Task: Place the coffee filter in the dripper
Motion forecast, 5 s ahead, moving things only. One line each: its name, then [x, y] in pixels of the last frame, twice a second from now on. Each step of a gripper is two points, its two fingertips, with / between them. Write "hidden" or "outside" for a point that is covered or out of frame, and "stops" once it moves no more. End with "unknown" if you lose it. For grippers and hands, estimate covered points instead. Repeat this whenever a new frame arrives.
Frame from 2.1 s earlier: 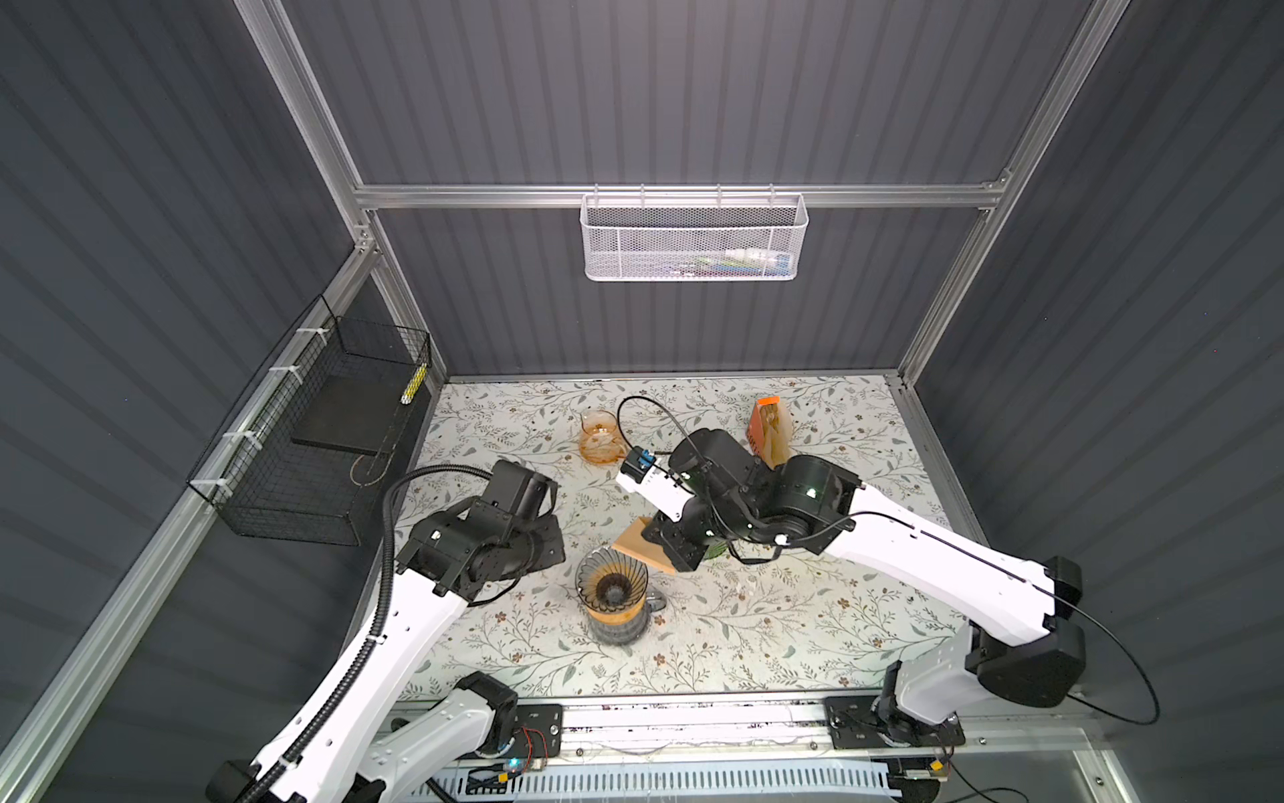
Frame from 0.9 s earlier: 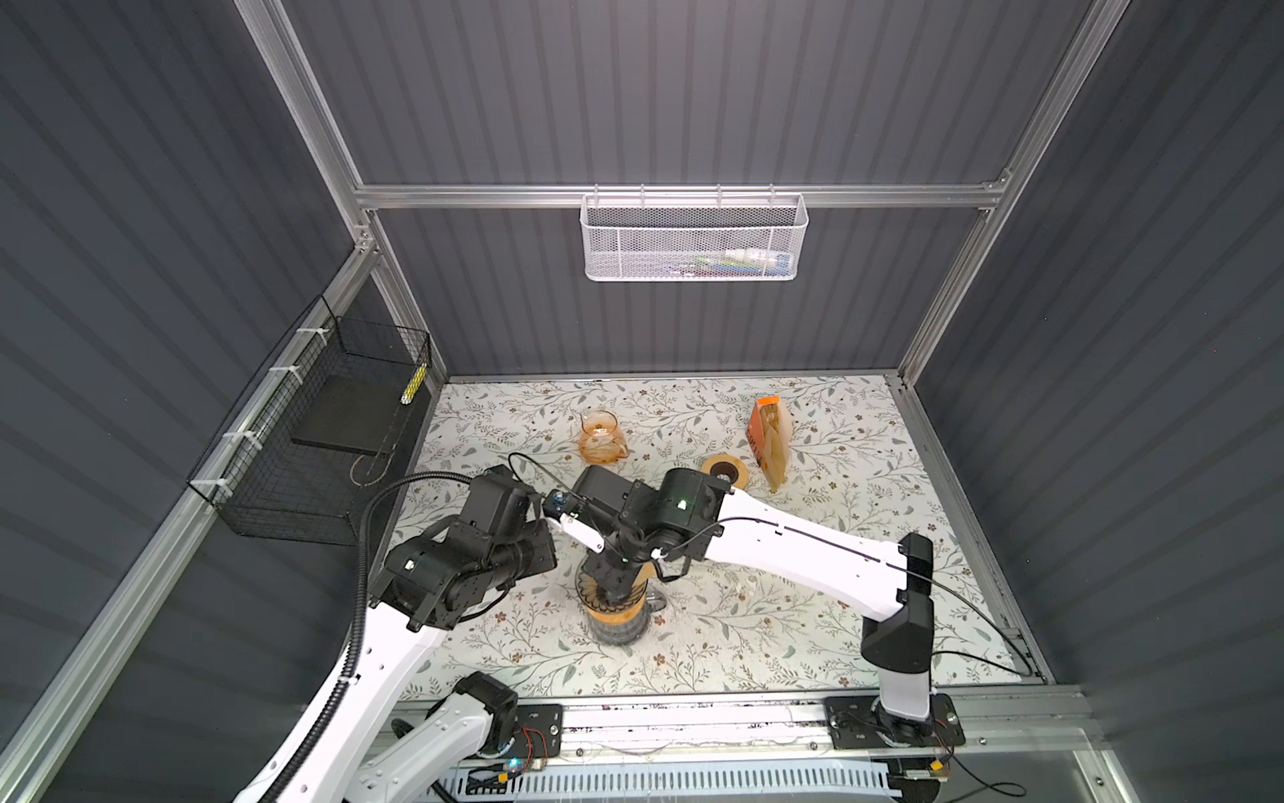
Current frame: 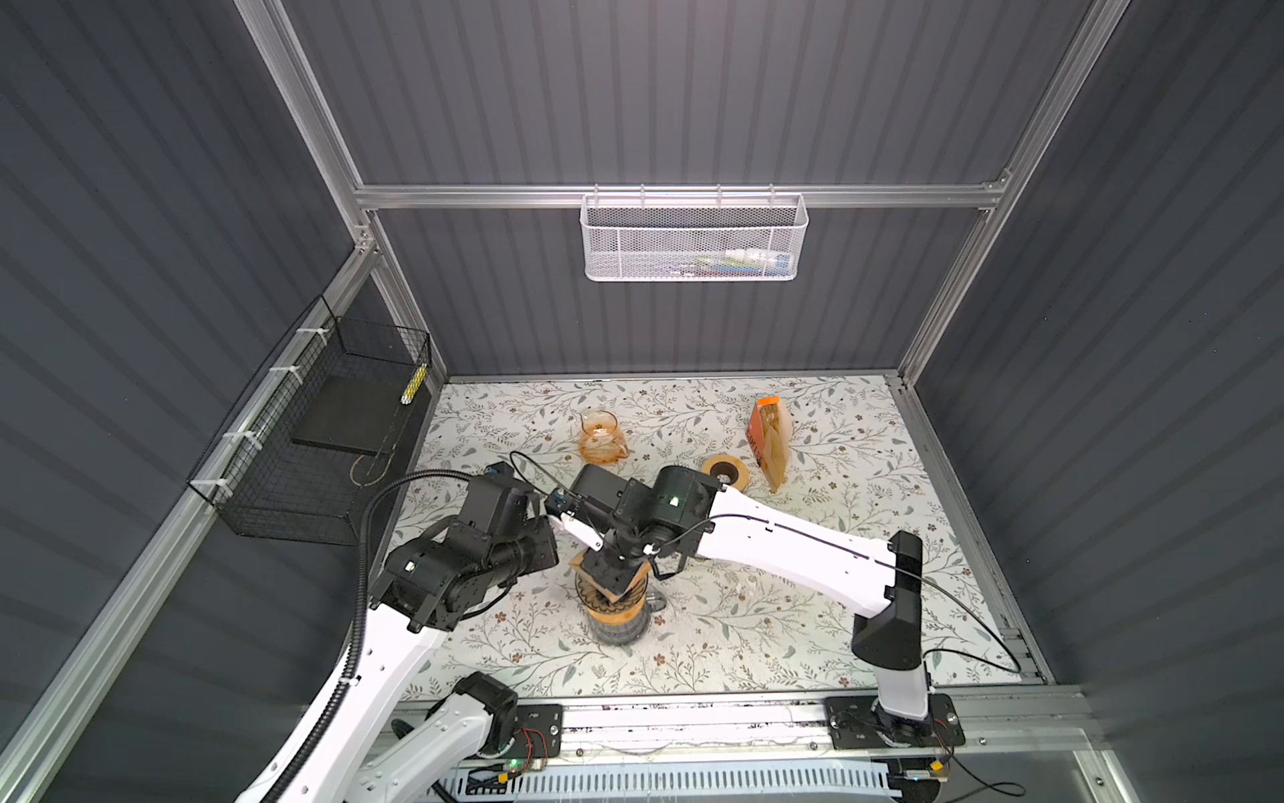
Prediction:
robot's left gripper: [548, 536]/[551, 535] [581, 523]/[584, 522] [589, 531]/[592, 531] [595, 537]/[599, 537] [594, 560]/[597, 559] [591, 570]/[594, 570] [590, 575]/[594, 574] [595, 569]/[598, 568] [579, 556]/[583, 556] [572, 567]/[576, 567] [577, 568]/[580, 568]
robot's right gripper: [595, 574]/[601, 564] [621, 547]/[626, 541] [658, 520]/[662, 517] [640, 540]/[644, 538] [627, 571]/[630, 568] stops

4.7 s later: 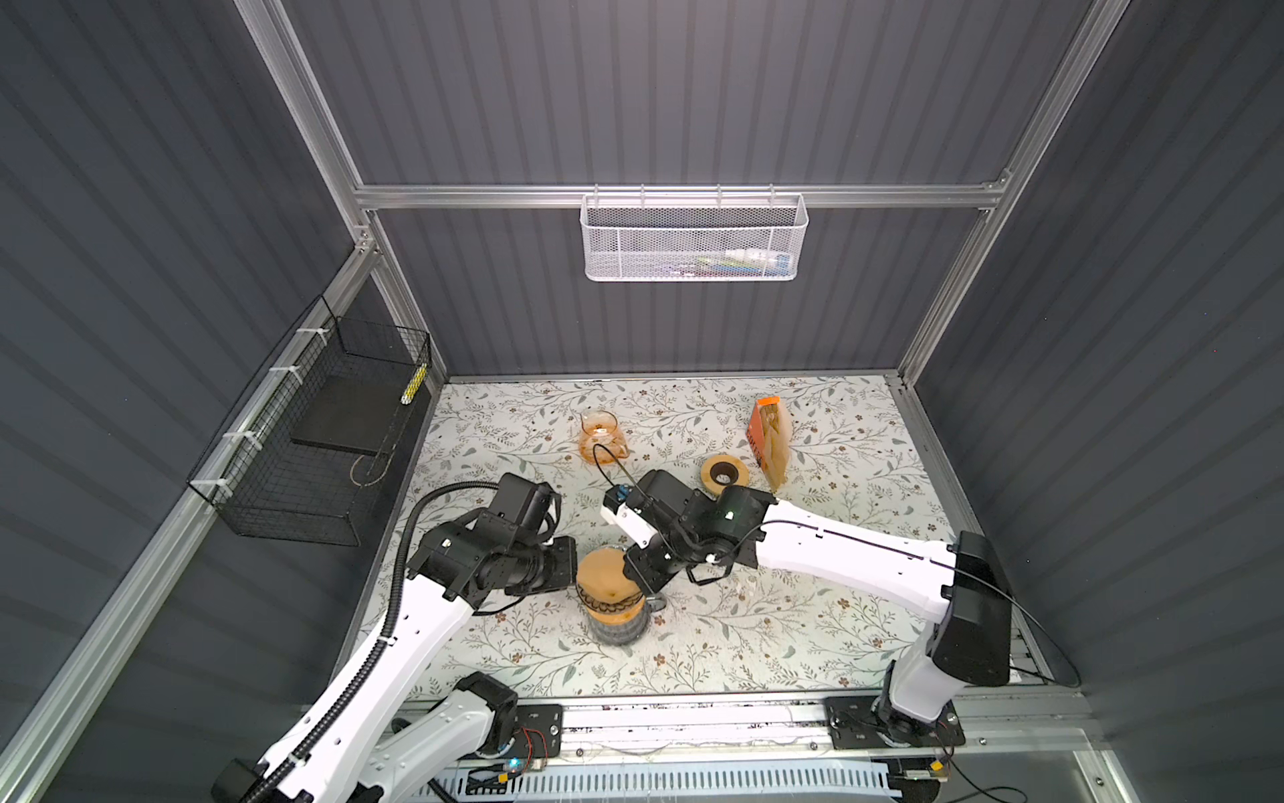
robot's right gripper: [625, 576]/[627, 574] [625, 573]/[628, 571] [636, 555]/[639, 552] [643, 564]/[643, 563] [640, 568]/[641, 568] [640, 568]/[640, 568] [638, 570]/[639, 570] [636, 571]/[636, 570] [637, 570]/[638, 568] stops

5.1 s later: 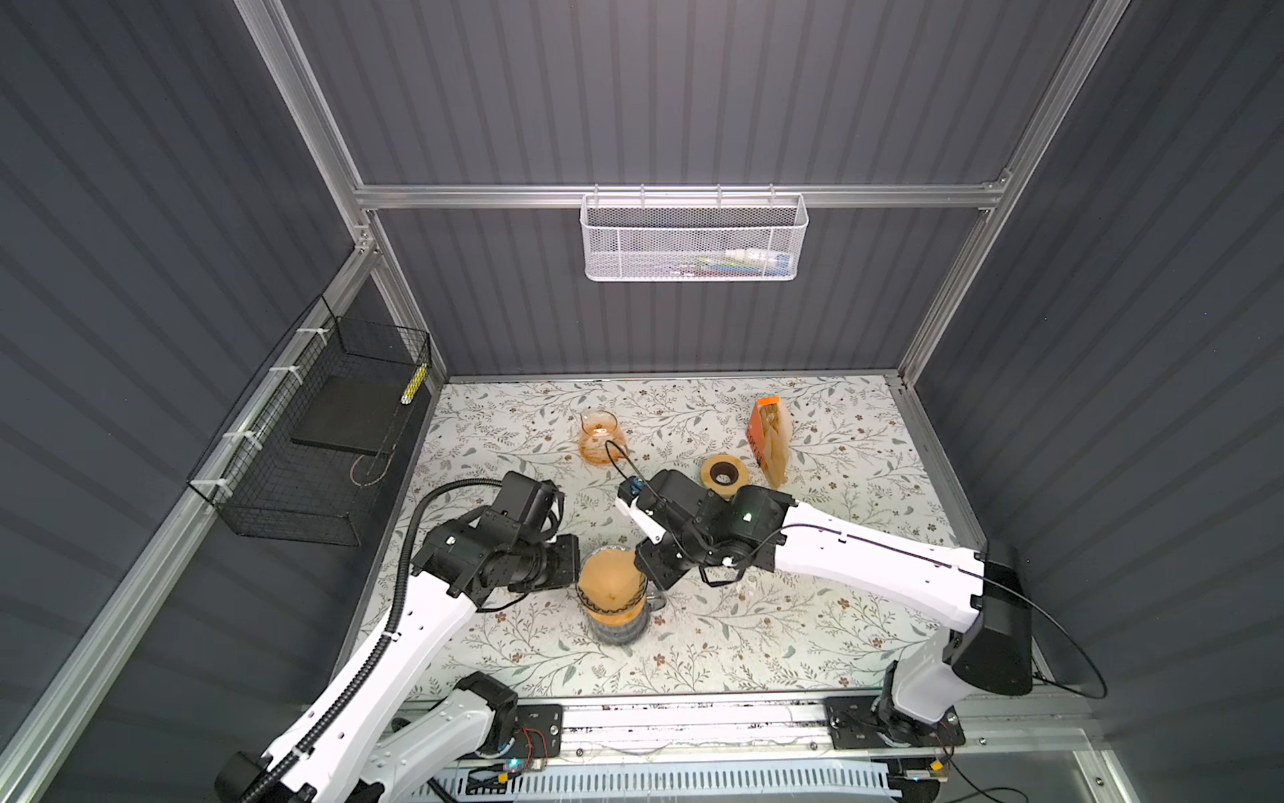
robot's left gripper: [577, 565]/[580, 564] [570, 521]/[575, 520] [602, 464]/[608, 463] [608, 457]/[614, 455] [597, 455]/[602, 453] [591, 451]/[595, 448] [586, 454]/[591, 451] [583, 453]/[587, 450] stops
robot's right gripper: [637, 567]/[646, 559] [634, 557]/[643, 550] [659, 497]/[669, 492] [675, 476]/[686, 469] [650, 462]/[663, 456] [620, 447]/[633, 441] [612, 446]/[625, 440] [608, 442]/[619, 437] [611, 446]/[623, 442] stops

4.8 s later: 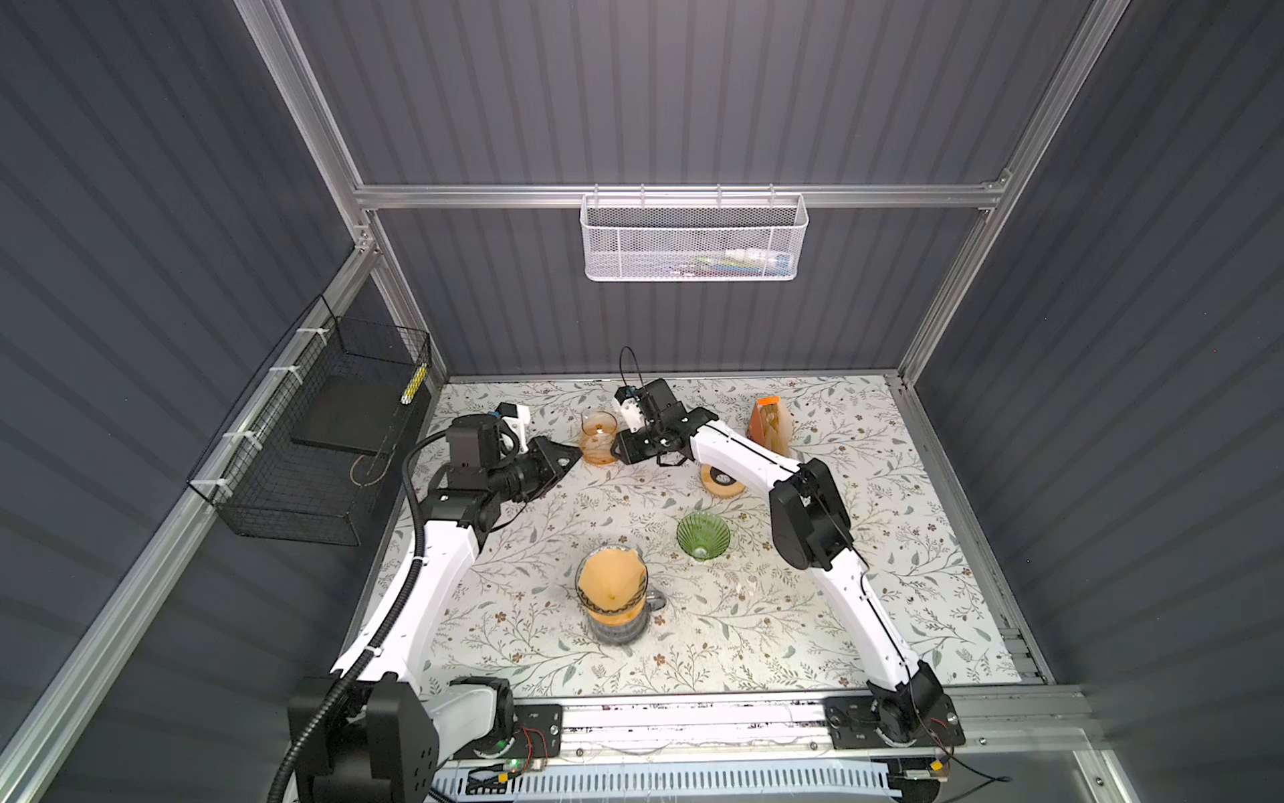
amber glass pitcher: [600, 440] [605, 436] [609, 438] [612, 448] [622, 459] [633, 467] [657, 461] [698, 474] [728, 521] [735, 563] [731, 593]
robot's left gripper: [575, 455]/[578, 451] [574, 454]/[577, 451] [573, 454]/[576, 450] [568, 456]/[572, 452] [563, 463]/[567, 459] [564, 467]/[568, 464] [564, 474]/[568, 470] [572, 471]/[577, 469] [594, 470]/[599, 468] stops
robot's right gripper: [609, 454]/[620, 450] [611, 453]/[619, 450] [612, 452]/[616, 450] [620, 464]/[624, 462] [632, 471]/[637, 469] [644, 490]/[649, 488] [663, 481]/[668, 478] [714, 498]/[719, 495] [748, 552]/[754, 549] [754, 591]/[759, 586] [748, 627]/[753, 622]

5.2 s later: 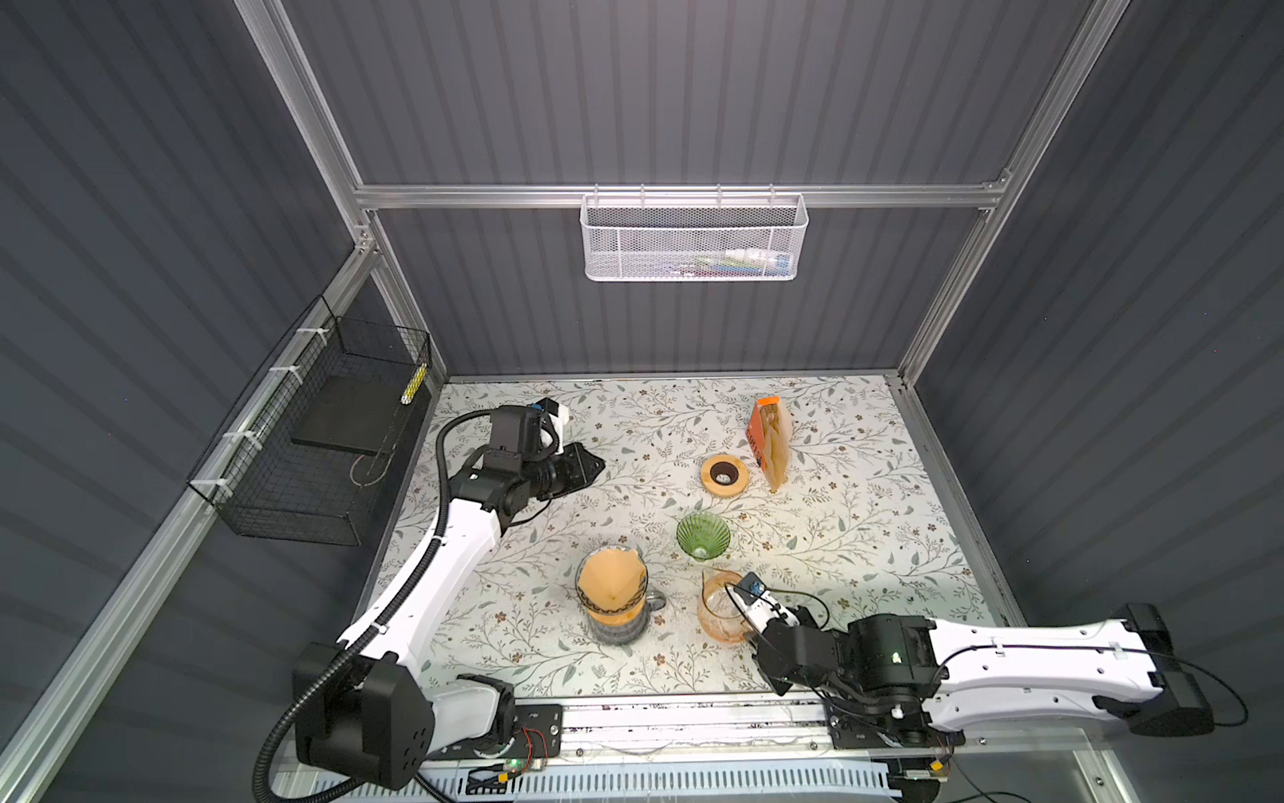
amber glass pitcher: [728, 604] [723, 622] [717, 628] [710, 626] [712, 624] [713, 622] [714, 619] stops
robot's right gripper: [747, 635]/[753, 630] [741, 649]/[746, 644] [738, 656]/[743, 652] [733, 658]/[738, 654] [736, 662]/[747, 653] [745, 659]/[761, 648] [755, 641]/[772, 633] [761, 625]/[780, 621] [764, 608]/[784, 607] [762, 543]/[782, 545] [738, 481]/[759, 482]

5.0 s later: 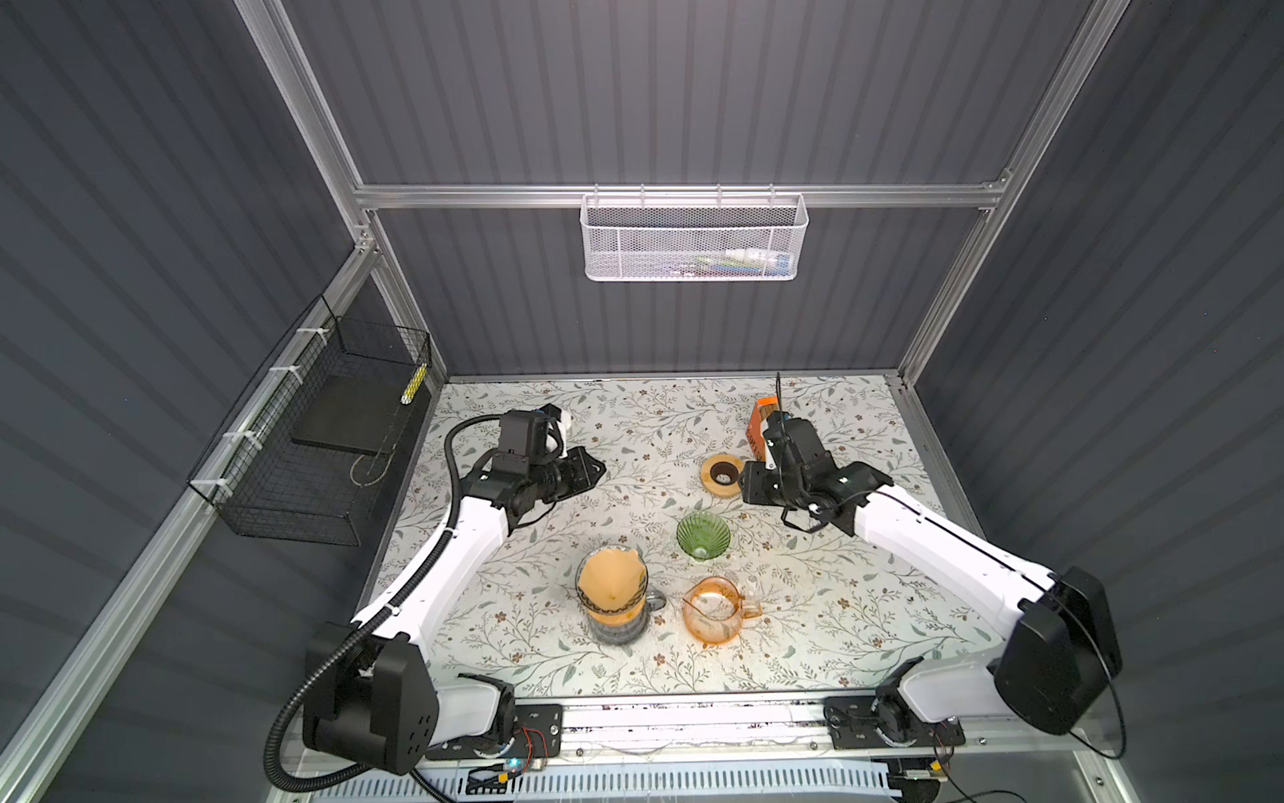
robot's right gripper: [738, 480]/[758, 482] [709, 481]/[727, 481] [700, 481]/[719, 480] [695, 482]/[714, 481] [694, 479]/[713, 477] [697, 481]/[715, 479] [697, 481]/[715, 479] [700, 479]/[712, 478] [702, 469]/[714, 467] [703, 466]/[715, 464] [699, 494]/[712, 489]

